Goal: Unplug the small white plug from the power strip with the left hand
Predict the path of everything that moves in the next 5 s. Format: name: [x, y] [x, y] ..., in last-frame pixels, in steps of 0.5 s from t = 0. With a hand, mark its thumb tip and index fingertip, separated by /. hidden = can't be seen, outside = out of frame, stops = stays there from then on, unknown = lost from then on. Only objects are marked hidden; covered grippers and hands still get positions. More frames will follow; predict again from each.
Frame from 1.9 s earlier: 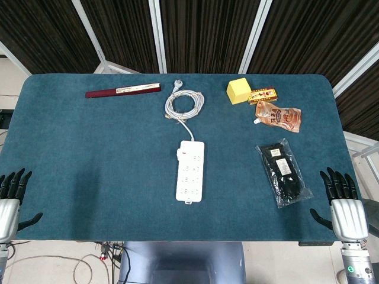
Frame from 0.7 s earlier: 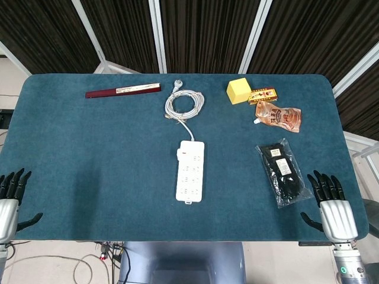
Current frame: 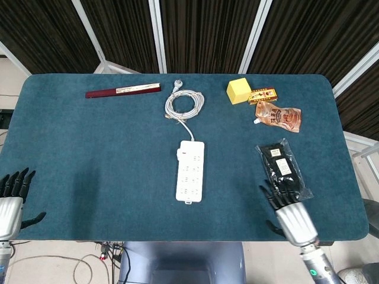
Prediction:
left robot hand: [46, 213]/[35, 171] [50, 205]/[40, 163] [94, 180]/[96, 140] [135, 170]/[143, 134] [160, 172]/[169, 140] [173, 170]/[183, 141] [177, 166]/[185, 142] [181, 166]/[189, 144] [182, 163]/[189, 145] [183, 162]/[191, 145] [187, 162]/[194, 144]
right robot hand: [266, 221]/[260, 186] [218, 215]/[203, 189] [205, 214]/[187, 186] [199, 215]/[184, 192] [197, 214]/[182, 193] [197, 214]/[182, 193] [200, 213]/[185, 193] [203, 212]/[188, 192] stops

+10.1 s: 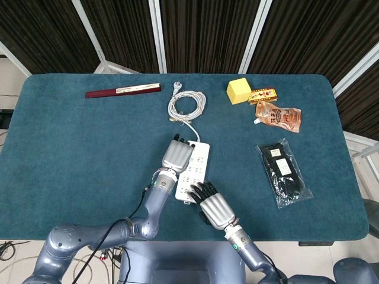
small white plug: hidden hidden hidden [191, 155] [192, 154] [195, 154] [194, 154] [193, 152] [191, 147] [184, 138] [158, 144]
left robot hand: [187, 163]/[195, 146] [189, 163]/[197, 146] [191, 163]/[197, 146] [192, 162]/[197, 146] [193, 161]/[198, 145] [196, 161]/[201, 145] [196, 160]/[201, 145] [196, 159]/[200, 143] [194, 153]/[197, 138] [184, 144]/[186, 128] [157, 151]/[159, 135]
right robot hand: [200, 213]/[188, 192] [201, 212]/[188, 192] [201, 212]/[188, 192] [201, 212]/[188, 192] [201, 212]/[188, 192] [203, 213]/[188, 192] [202, 214]/[187, 193] [200, 214]/[186, 193] [201, 214]/[186, 193] [201, 214]/[185, 193] [200, 203]/[187, 179]

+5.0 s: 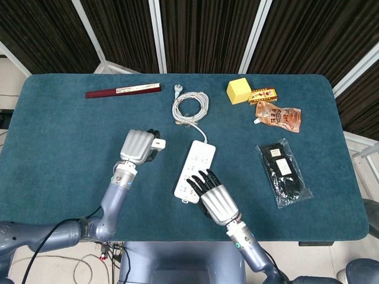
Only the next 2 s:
small white plug: [158, 144] [135, 160] [138, 162] stops
left robot hand: [157, 151]/[159, 135] [134, 167]/[136, 146] [127, 168]/[129, 134] [105, 184]/[103, 146] [69, 211]/[60, 169]
right robot hand: [200, 203]/[187, 179] [207, 201]/[194, 176] [225, 193]/[215, 165] [265, 189]/[263, 159] [297, 206]/[297, 175]

